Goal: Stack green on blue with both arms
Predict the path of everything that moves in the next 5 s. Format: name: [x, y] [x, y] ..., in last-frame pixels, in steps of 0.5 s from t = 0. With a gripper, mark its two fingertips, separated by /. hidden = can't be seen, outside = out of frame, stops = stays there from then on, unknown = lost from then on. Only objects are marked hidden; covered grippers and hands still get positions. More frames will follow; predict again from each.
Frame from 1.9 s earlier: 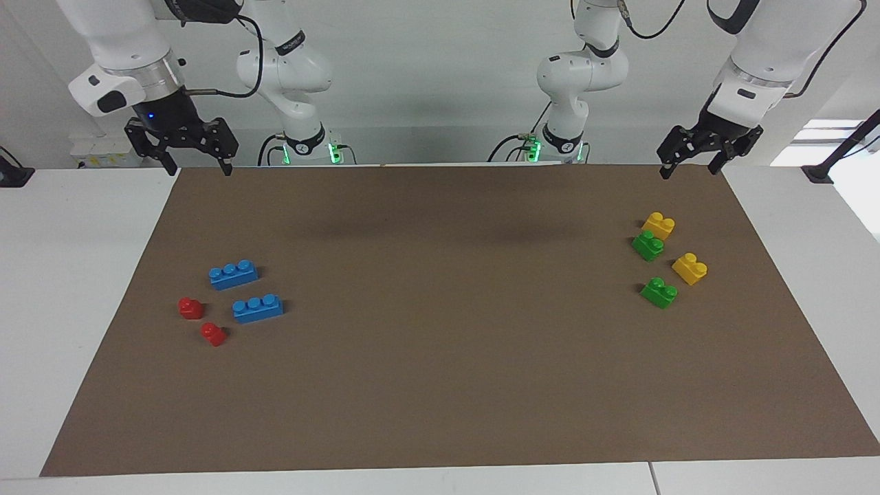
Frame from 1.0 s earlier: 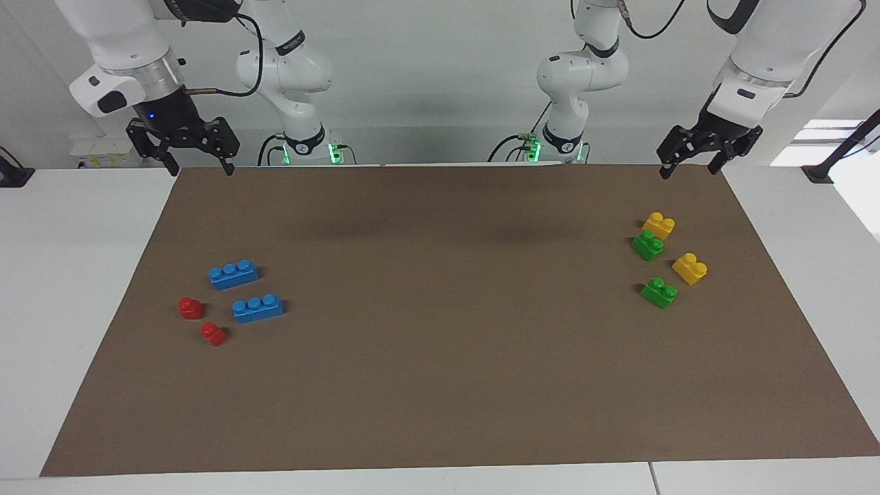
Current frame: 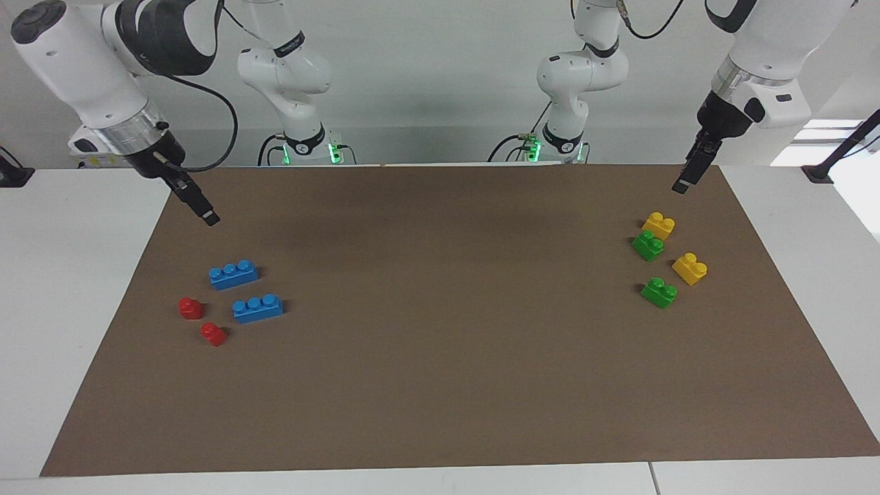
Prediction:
robot's left gripper: [681, 189]/[693, 160] [686, 194]/[686, 163] [686, 202]/[683, 171] [675, 225]/[674, 195] [671, 260]/[674, 229] [677, 285]/[683, 255] [678, 300]/[685, 271] [672, 312]/[681, 284] [670, 317]/[678, 289] stops
robot's right gripper: [196, 201]/[214, 222] [216, 216]/[224, 242] [218, 244]/[224, 273] [225, 263]/[232, 293] [229, 276]/[234, 306] [234, 280]/[239, 310] [234, 288]/[239, 318] [236, 296]/[241, 324] [238, 298]/[242, 327] [244, 302]/[247, 327] [253, 311]/[255, 323]

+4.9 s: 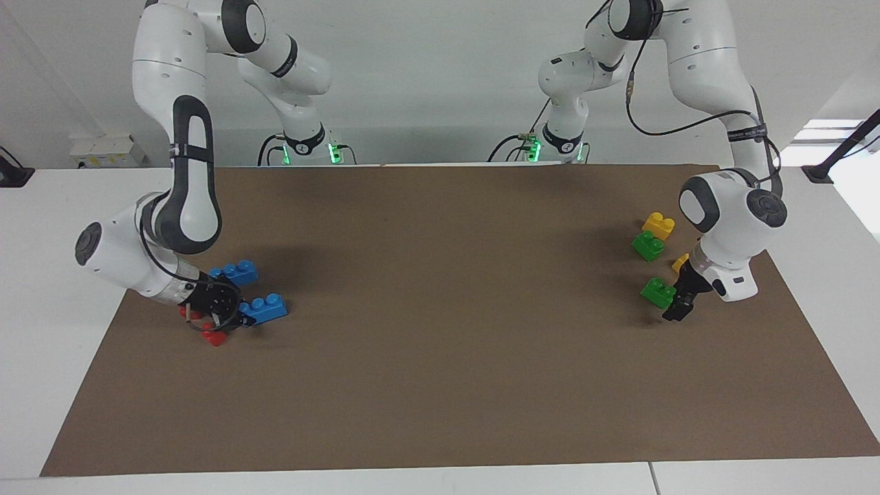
long blue brick: [263, 308] [287, 312] [342, 297] [400, 287] [439, 289] [442, 296] [442, 300] [450, 299] stops
small green brick: [659, 292] [659, 292] [656, 292] [655, 293] [643, 290] [603, 282] [543, 270] [489, 263] [472, 270] [465, 276] [462, 278]
robot's left gripper: [670, 317]/[678, 292] [664, 315]/[672, 289] [664, 313]/[671, 293] [665, 309]/[669, 299] [666, 308]/[669, 298] [647, 295]/[648, 283] [554, 284]/[553, 272] [502, 276]/[500, 265] [485, 280]/[483, 269] [478, 289]/[476, 278] [476, 289]/[474, 278]
robot's right gripper: [252, 311]/[253, 323] [273, 315]/[275, 327] [326, 303]/[327, 316] [392, 287]/[392, 300] [430, 286]/[428, 298] [432, 295]/[430, 307] [431, 298]/[429, 309] [439, 298]/[437, 309] [444, 294]/[444, 304] stops

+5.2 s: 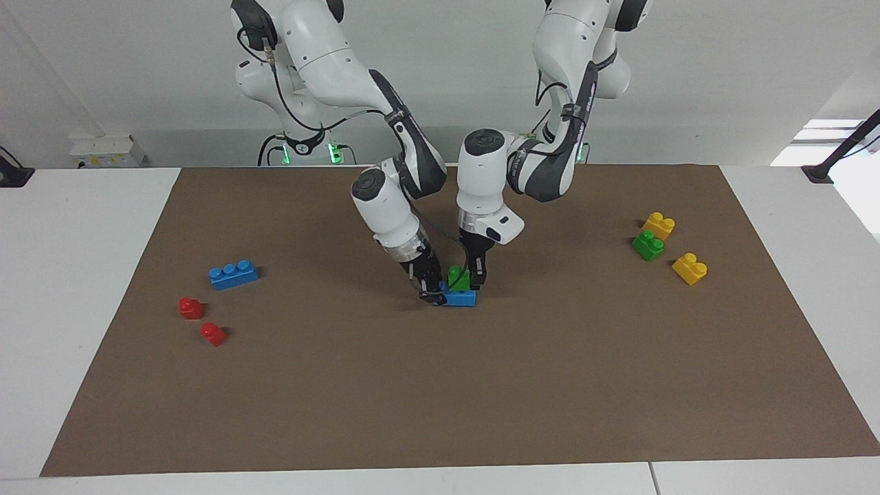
robot's left gripper: [476, 290]/[474, 280] [475, 295]/[473, 285] [487, 303]/[482, 279] [514, 299]/[511, 270] [538, 294]/[545, 265] [567, 287]/[584, 259] [609, 267]/[637, 245] [662, 230]/[702, 219] [662, 192]/[704, 185] [653, 184]/[695, 179] [651, 184]/[693, 179]
robot's right gripper: [444, 293]/[444, 304] [444, 293]/[444, 304] [444, 293]/[444, 304] [442, 288]/[442, 306] [443, 286]/[442, 307] [432, 290]/[430, 315] [406, 290]/[408, 315] [382, 280]/[394, 301] [325, 274]/[345, 289] [276, 262]/[304, 269] [239, 217]/[281, 221]

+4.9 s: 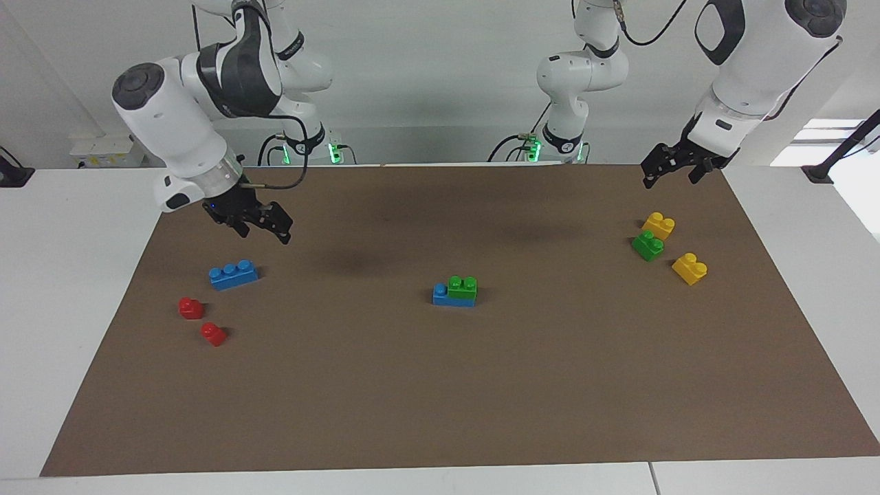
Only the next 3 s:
robot's right gripper: [248, 235]/[286, 241] [216, 182]/[264, 183] [202, 183]/[250, 186] [195, 179]/[243, 182] stops

